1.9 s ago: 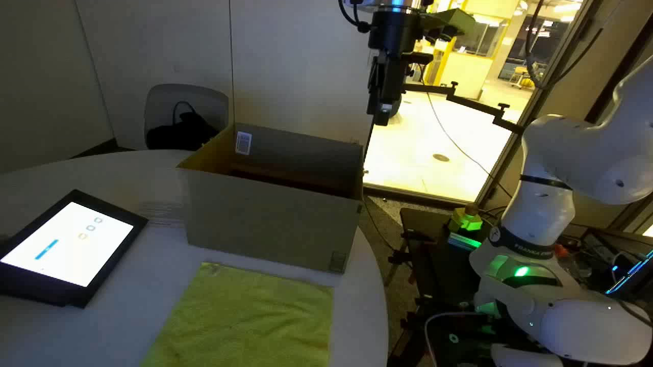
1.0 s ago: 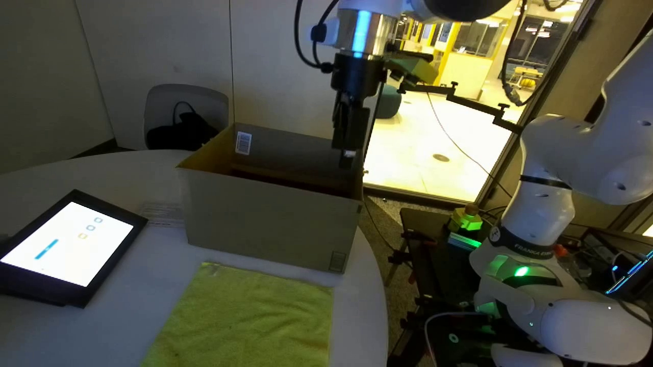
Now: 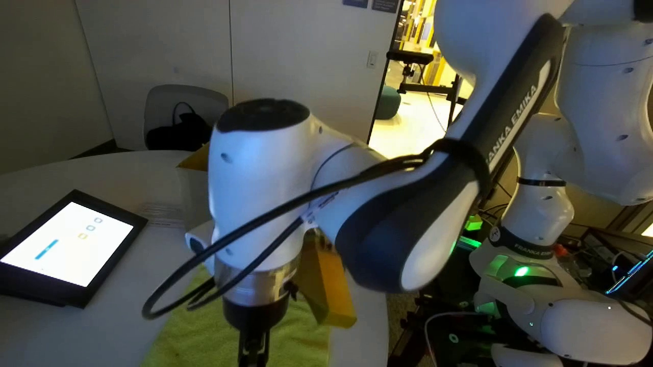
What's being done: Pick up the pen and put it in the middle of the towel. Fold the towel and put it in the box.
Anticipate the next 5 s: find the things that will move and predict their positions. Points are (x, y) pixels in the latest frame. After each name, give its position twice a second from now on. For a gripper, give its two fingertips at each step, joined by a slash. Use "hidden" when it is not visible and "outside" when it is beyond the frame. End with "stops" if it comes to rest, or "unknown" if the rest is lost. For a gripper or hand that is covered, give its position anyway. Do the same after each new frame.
gripper: (255, 326)/outside outside outside outside outside outside outside outside outside outside (248, 333)/(246, 340)

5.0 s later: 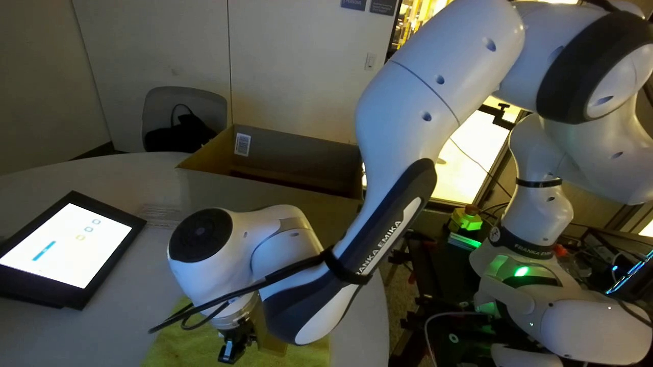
black and white marker pen: (243, 344) (258, 335) (263, 333) (267, 331) stops
gripper: (248, 333)/(246, 340) (265, 323)/(263, 330) (271, 321)/(267, 333) (272, 305)/(256, 343) (290, 292)/(270, 330) (315, 287)/(293, 318) (331, 292)/(309, 320) (339, 304)/(318, 330) (341, 302)/(323, 327) (337, 297)/(318, 322) (330, 298)/(314, 323)

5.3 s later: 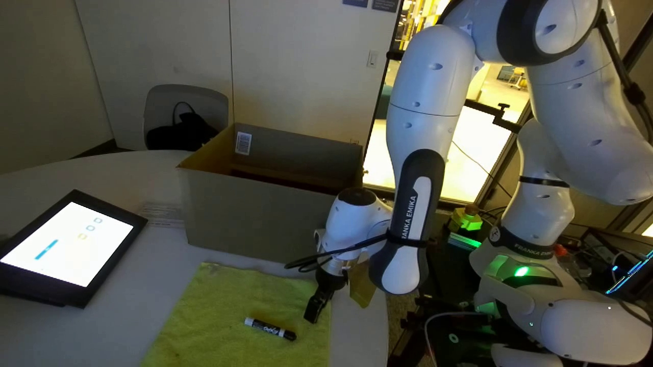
yellow-green towel: (247, 328) (245, 329) (243, 330) (238, 333) (225, 345) (218, 360) stops
gripper: (326, 300)/(312, 322) (316, 313)/(312, 320) (312, 329)/(312, 330) (295, 335)/(294, 337) outside outside outside outside outside outside outside

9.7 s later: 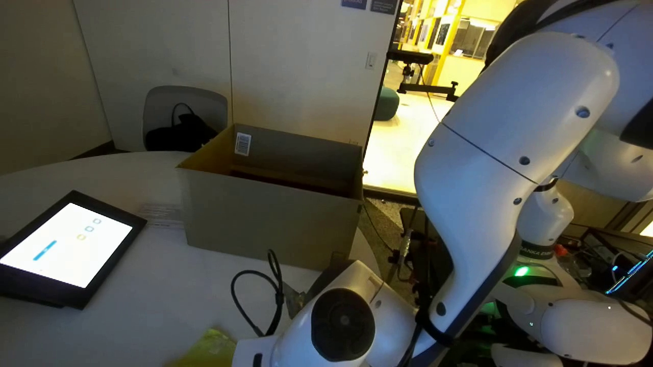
gripper: outside outside (232, 355)/outside (230, 343)/outside (203, 335)/outside (193, 361)/outside (188, 357)/outside (178, 363)/outside (180, 362)/outside (171, 353)/outside (161, 340)/(192, 366)

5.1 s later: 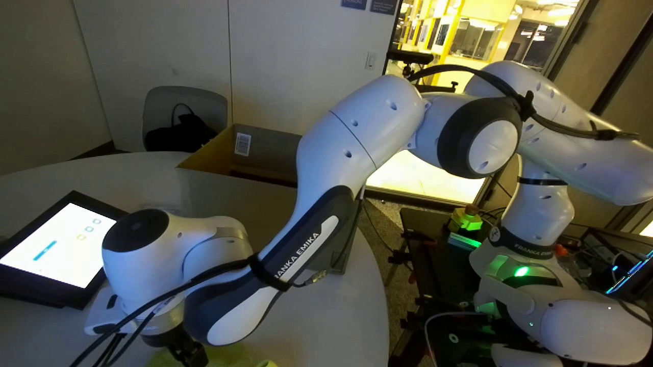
yellow-green towel: (209, 362) (209, 362) (206, 358) (207, 348) (218, 342) (245, 352) (269, 361) hidden hidden hidden hidden
gripper: (163, 340)/(193, 366) (174, 336)/(201, 362) (183, 336)/(198, 352) (200, 332)/(200, 332) (210, 318)/(210, 318) (225, 346)/(225, 346) outside outside outside outside outside

